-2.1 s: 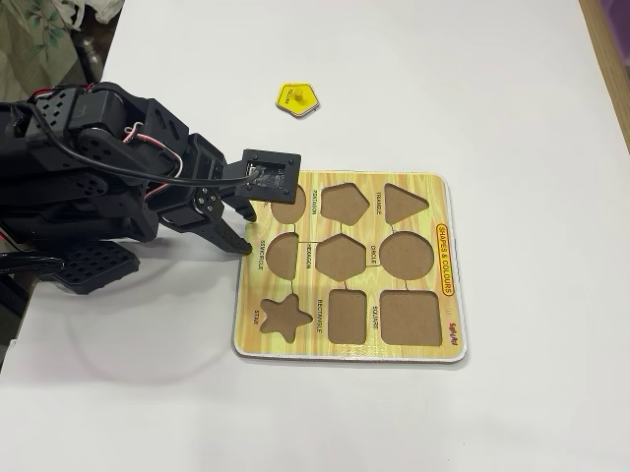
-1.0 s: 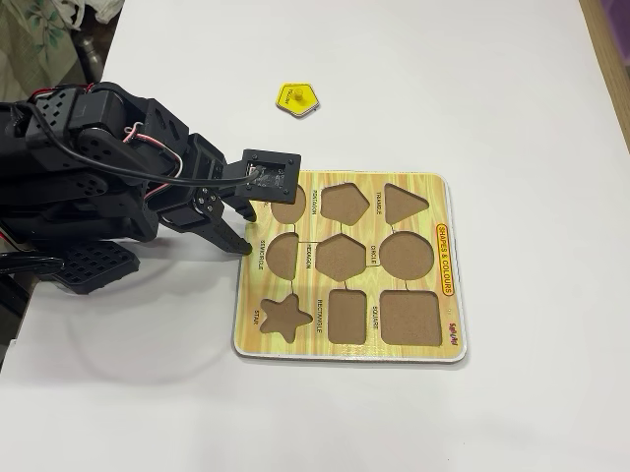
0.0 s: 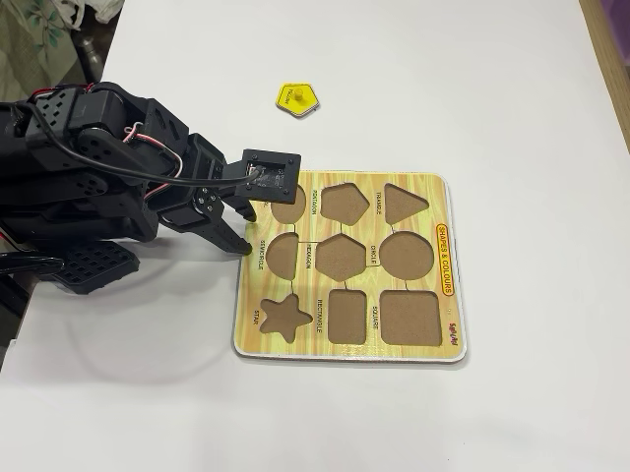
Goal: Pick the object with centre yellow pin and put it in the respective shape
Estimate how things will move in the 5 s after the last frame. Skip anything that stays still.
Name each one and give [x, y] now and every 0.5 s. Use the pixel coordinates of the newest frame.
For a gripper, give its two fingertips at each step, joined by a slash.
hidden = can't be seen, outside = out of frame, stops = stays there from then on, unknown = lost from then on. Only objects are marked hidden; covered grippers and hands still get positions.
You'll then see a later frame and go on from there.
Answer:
gripper: [251, 227]/[246, 253] [251, 227]/[246, 253] [251, 227]/[246, 253] [251, 227]/[246, 253] [251, 227]/[246, 253] [251, 227]/[246, 253] [260, 209]/[255, 235] [278, 172]/[276, 198] [279, 126]/[284, 149] [291, 105]/[291, 126] [290, 112]/[289, 131]

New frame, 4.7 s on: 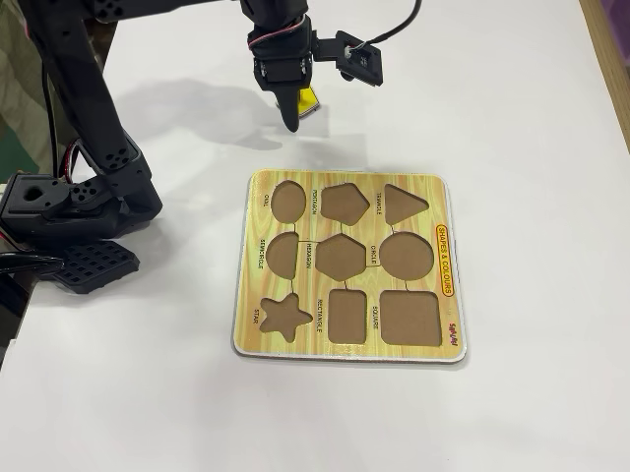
gripper: [293, 110]/[292, 130] [282, 103]/[283, 123] [277, 73]/[281, 92] [285, 82]/[288, 101] [292, 81]/[294, 100] [303, 87]/[303, 107] [300, 97]/[301, 116] [301, 96]/[301, 115] [297, 100]/[297, 118] [297, 100]/[297, 110] [294, 103]/[294, 109]

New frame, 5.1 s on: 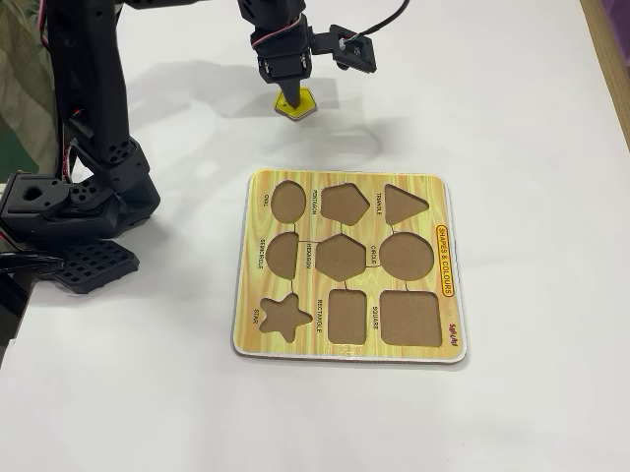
yellow pentagon puzzle piece: [294, 102] [299, 111] [315, 120] [322, 149] [328, 172] [331, 187] [328, 194] [342, 192] [345, 193] [345, 197] [345, 200]
gripper: [293, 104]/[293, 110] [300, 108]/[300, 114] [315, 117]/[313, 124] [325, 144]/[325, 151] [326, 167]/[327, 174] [331, 183]/[331, 191] [325, 189]/[327, 197] [344, 184]/[346, 192] [337, 193]/[339, 200] stops

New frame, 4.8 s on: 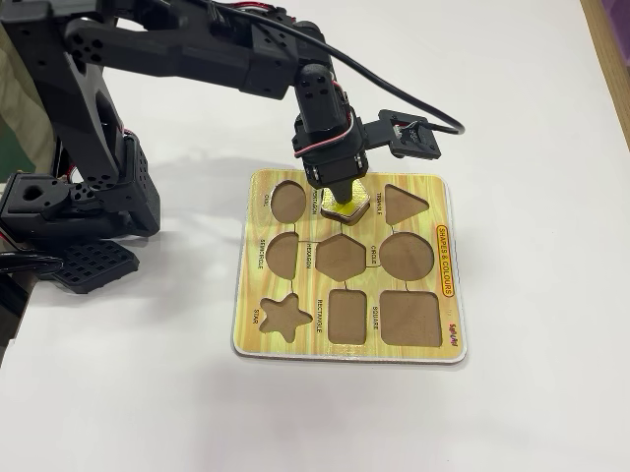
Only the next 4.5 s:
gripper: [341, 191]/[343, 198] [342, 192]/[344, 199] [342, 195]/[344, 202] [357, 176]/[359, 184] [330, 172]/[332, 180] [330, 165]/[331, 173] [305, 189]/[305, 198] [292, 204]/[290, 213] [270, 225]/[267, 233] [252, 230]/[249, 238]

